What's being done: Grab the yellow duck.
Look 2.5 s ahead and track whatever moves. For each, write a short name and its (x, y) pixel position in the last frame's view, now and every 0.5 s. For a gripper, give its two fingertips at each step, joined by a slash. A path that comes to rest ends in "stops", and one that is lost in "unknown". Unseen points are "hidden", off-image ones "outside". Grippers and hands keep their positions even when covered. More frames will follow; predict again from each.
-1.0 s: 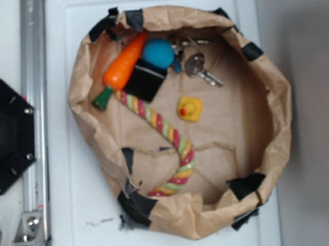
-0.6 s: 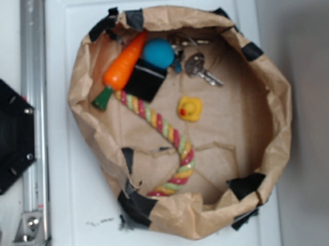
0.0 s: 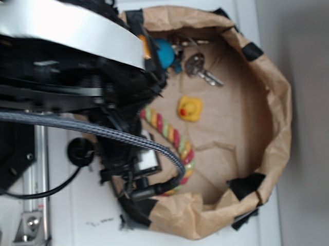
blue ball: (158, 53) (158, 53) hidden (153, 61) hidden hidden
black robot gripper: (117, 97)/(153, 85) (148, 99)/(182, 88) (153, 99)/(184, 91) (153, 101)/(182, 95) (170, 102)/(197, 96) (191, 102)/(215, 98)

